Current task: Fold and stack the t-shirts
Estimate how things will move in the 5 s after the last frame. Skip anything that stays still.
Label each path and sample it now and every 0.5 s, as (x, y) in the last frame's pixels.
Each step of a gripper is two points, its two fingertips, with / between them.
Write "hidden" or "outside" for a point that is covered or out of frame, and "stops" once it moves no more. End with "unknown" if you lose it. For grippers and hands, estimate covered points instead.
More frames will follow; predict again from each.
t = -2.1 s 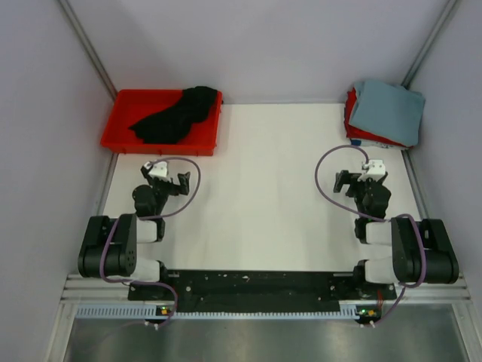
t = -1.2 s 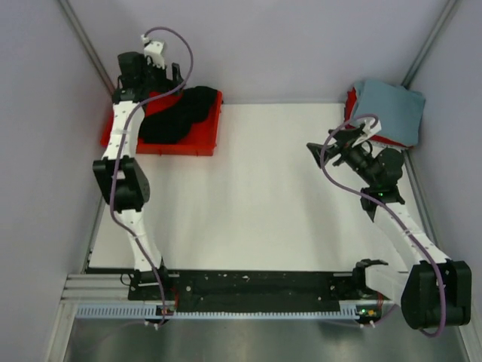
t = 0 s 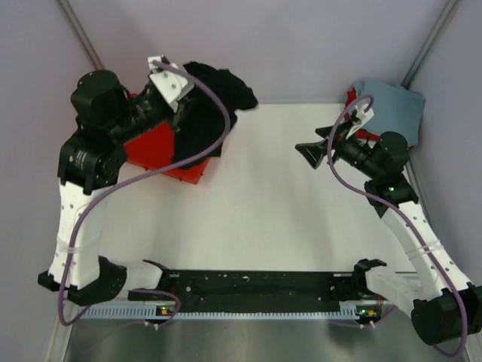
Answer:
black t-shirt: (206, 112) (237, 188) (252, 238) (252, 238) (252, 238) (249, 232) (254, 222) (251, 213) (247, 204) stops
red plastic bin: (163, 137) (160, 135) (160, 134) (161, 129) (163, 121) stops
robot's left gripper: (204, 91)/(204, 91) (244, 186)/(249, 207) (191, 193)/(191, 193) (191, 167)/(191, 167) (198, 161)/(206, 173) (219, 206)/(222, 225) (244, 268)/(229, 291) (235, 220)/(235, 220) (160, 135)/(160, 135) (158, 151)/(158, 151) (184, 182)/(184, 182)
robot's right gripper: (296, 144)/(315, 130) (305, 155)/(329, 150) (298, 167)/(318, 163) (272, 207)/(289, 198) (273, 240)/(293, 227) (288, 233)/(289, 233) (300, 199)/(301, 199) (315, 170)/(316, 170) (330, 162)/(331, 162) (311, 173)/(313, 172) (297, 169)/(311, 165)

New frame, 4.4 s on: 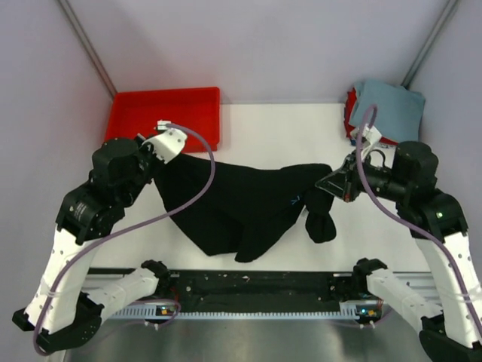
black t-shirt: (242, 201) (243, 203) (243, 205) (243, 206) (239, 183) (248, 177) (252, 177) (256, 178) (276, 177) (270, 191) (263, 201)
robot's left gripper: (151, 148)/(151, 148) (183, 180)/(183, 180) (183, 180)/(183, 180) (181, 180)/(181, 180) (158, 141)/(158, 141) (125, 176)/(125, 176) (187, 141)/(187, 141) (197, 137)/(197, 137) (129, 140)/(129, 140) (166, 140)/(166, 140) (205, 138)/(207, 140)
robot's right gripper: (317, 179)/(318, 179) (296, 157)/(309, 156) (270, 253)/(280, 238) (262, 246)/(262, 245) (337, 145)/(338, 145) (378, 126)/(379, 125) (332, 105)/(333, 105) (333, 111)/(334, 111) (424, 133)/(426, 132) (374, 102)/(375, 101) (303, 109)/(308, 106)

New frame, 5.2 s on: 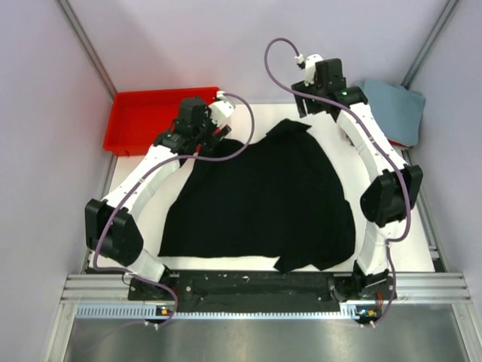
black t-shirt: (262, 203) (262, 203) (262, 202) (265, 192) (267, 187) (267, 187) (268, 181) (268, 172) stops
robot's left gripper: (193, 117)/(212, 135) (187, 176)/(194, 202) (178, 226)/(180, 251) (183, 215)/(187, 238) (190, 228)/(192, 251) (187, 245)/(187, 259) (178, 208)/(178, 208) (181, 202)/(181, 202) stops
robot's right gripper: (299, 109)/(318, 102) (328, 181)/(356, 188) (332, 225)/(353, 237) (325, 173)/(349, 180) (338, 199)/(360, 210) (341, 224)/(346, 227) (350, 189)/(350, 189) (320, 170)/(339, 172) (342, 197)/(359, 203) (334, 195)/(348, 200) (345, 188)/(345, 188)

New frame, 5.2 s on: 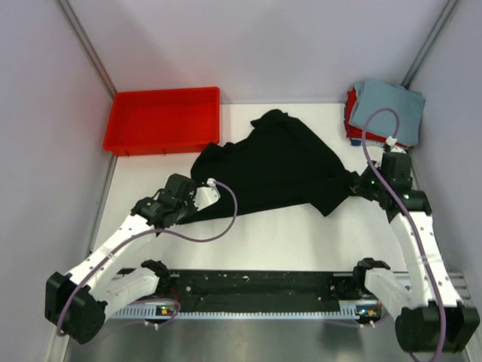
black t-shirt: (267, 170) (271, 186) (285, 182) (294, 132) (341, 102) (294, 182) (289, 198) (286, 201) (286, 196) stops
robot's left gripper: (180, 207)/(180, 207) (163, 217)/(163, 217) (155, 197)/(155, 197) (176, 77)/(176, 77) (177, 80)/(177, 80) (184, 215)/(184, 215) (179, 233)/(179, 233) (181, 224)/(181, 224) (182, 219)/(182, 219) (184, 209)/(184, 209) (187, 190)/(198, 204)
robot's right gripper: (353, 185)/(354, 185) (369, 202)/(370, 202) (409, 185)/(410, 185) (407, 42)/(408, 42) outside (377, 207)/(377, 207) (350, 225)/(351, 225) (349, 206)/(349, 207) (355, 193)/(355, 193) (356, 192)/(356, 192) (349, 178)/(368, 189)

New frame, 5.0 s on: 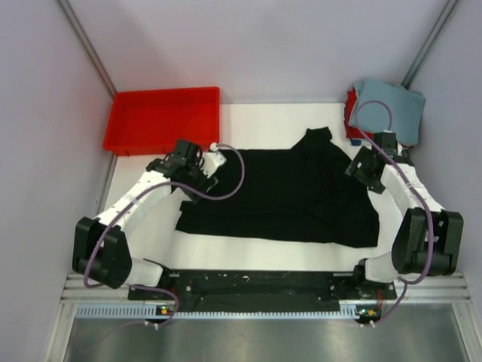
black t-shirt: (285, 195) (285, 195) (285, 191) (289, 188) (289, 188) (282, 188) (282, 188) (282, 188) (280, 188) stops
robot's left gripper: (190, 184)/(202, 197) (214, 177)/(215, 178) (193, 184)/(193, 184) (207, 167)/(217, 173) (217, 171)/(217, 171) (193, 175)/(193, 175) (175, 179)/(177, 180) (167, 173)/(174, 178) (205, 200)/(209, 205) (182, 206)/(185, 209) (163, 203)/(169, 209)
robot's right gripper: (350, 177)/(370, 188) (338, 191)/(344, 194) (336, 201)/(337, 201) (350, 182)/(355, 185) (352, 201)/(362, 209) (352, 197)/(363, 204) (348, 192)/(360, 200) (335, 177)/(351, 183) (299, 188)/(302, 189) (306, 186)/(307, 187) (307, 184)/(313, 185)

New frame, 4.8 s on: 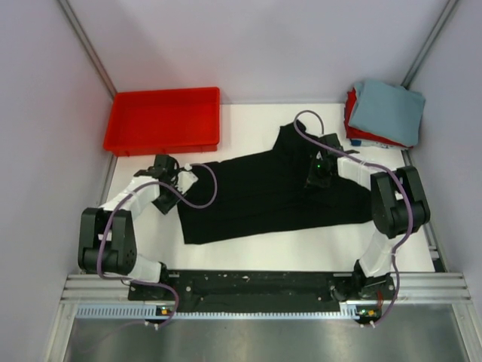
robot's left gripper: (161, 207)/(166, 212) (188, 204)/(194, 217) (189, 210)/(192, 218) (189, 212)/(189, 212) (187, 204)/(187, 204) (178, 207)/(178, 207) (175, 209)/(175, 209) stops
robot's right gripper: (306, 186)/(308, 186) (327, 169)/(344, 176) (333, 199)/(341, 204) (338, 200)/(338, 200) (335, 190)/(336, 190) (312, 164)/(312, 164) (300, 157)/(303, 157) (306, 199)/(320, 201) (314, 206)/(319, 207) (317, 195)/(318, 195) (312, 186)/(320, 184)

